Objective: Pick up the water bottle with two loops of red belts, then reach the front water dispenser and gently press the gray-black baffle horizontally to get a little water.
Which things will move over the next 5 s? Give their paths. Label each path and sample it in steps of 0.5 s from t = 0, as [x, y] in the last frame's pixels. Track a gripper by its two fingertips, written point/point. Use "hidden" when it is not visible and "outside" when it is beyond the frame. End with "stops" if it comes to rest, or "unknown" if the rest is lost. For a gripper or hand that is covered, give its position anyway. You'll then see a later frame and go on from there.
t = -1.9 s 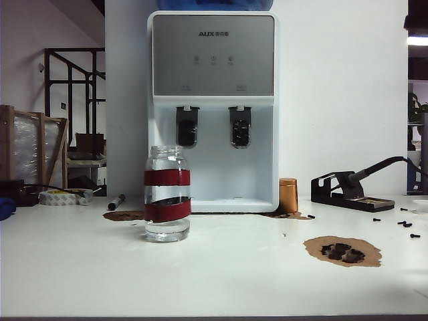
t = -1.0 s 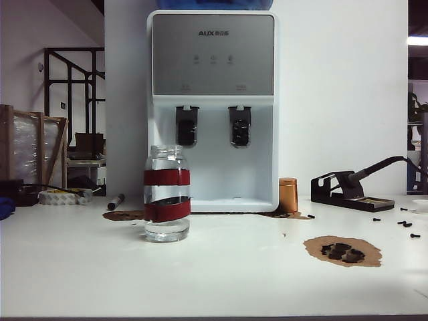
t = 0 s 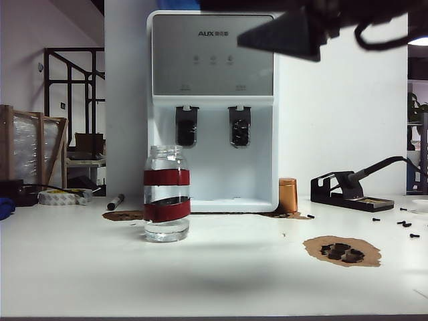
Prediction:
clear bottle with two red bands: [167, 194] [167, 194] [167, 194] [167, 194] [167, 194] [166, 193] [166, 193] [168, 191] [178, 186] [234, 159] [245, 155]
robot's right gripper: [201, 4]/[238, 41] [175, 98]/[216, 115] [170, 169]/[213, 174] [152, 191]/[196, 197] [155, 201]/[197, 202] [145, 193]/[187, 195] [137, 193]/[177, 196] [144, 192]/[173, 194] [160, 189]/[191, 190] [219, 160]/[252, 160] [229, 157]/[260, 157]

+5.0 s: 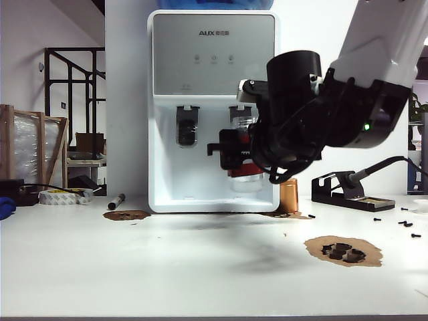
clear bottle with two red bands: [245, 154] [235, 165] [243, 161] [244, 159] [242, 157] [245, 157] [248, 155] [249, 155] [259, 163] [277, 179] [284, 195]
robot's right gripper: [229, 156]/[261, 156] [219, 169]/[249, 167] [230, 164]/[260, 162] [229, 162]/[258, 160] [228, 160]/[258, 158] [231, 160]/[260, 158] [233, 160]/[262, 157] [240, 155]/[270, 152] [246, 169]/[281, 167] [255, 179]/[293, 181] [262, 195]/[301, 195]

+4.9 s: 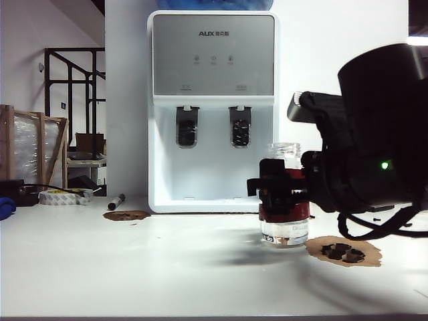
clear bottle with two red bands: [284, 195] [278, 195] [262, 194] [262, 194] [254, 195] stops
robot's right gripper: [263, 195]/[302, 194] [256, 200]/[295, 201] [241, 199]/[279, 201] [240, 201]/[281, 203] [234, 238]/[285, 237] [267, 218]/[319, 220] [296, 150]/[298, 150] [317, 125]/[320, 126] [383, 127]/[386, 128] [405, 140]/[407, 140] [415, 140]/[418, 140]

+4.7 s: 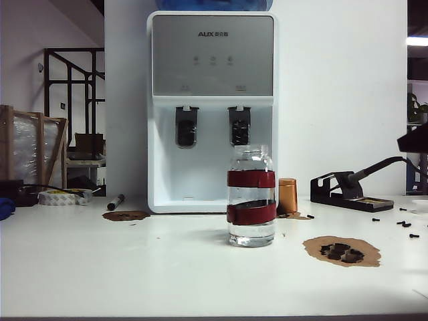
robot's right gripper: [406, 139]/[408, 140] outside outside outside stops

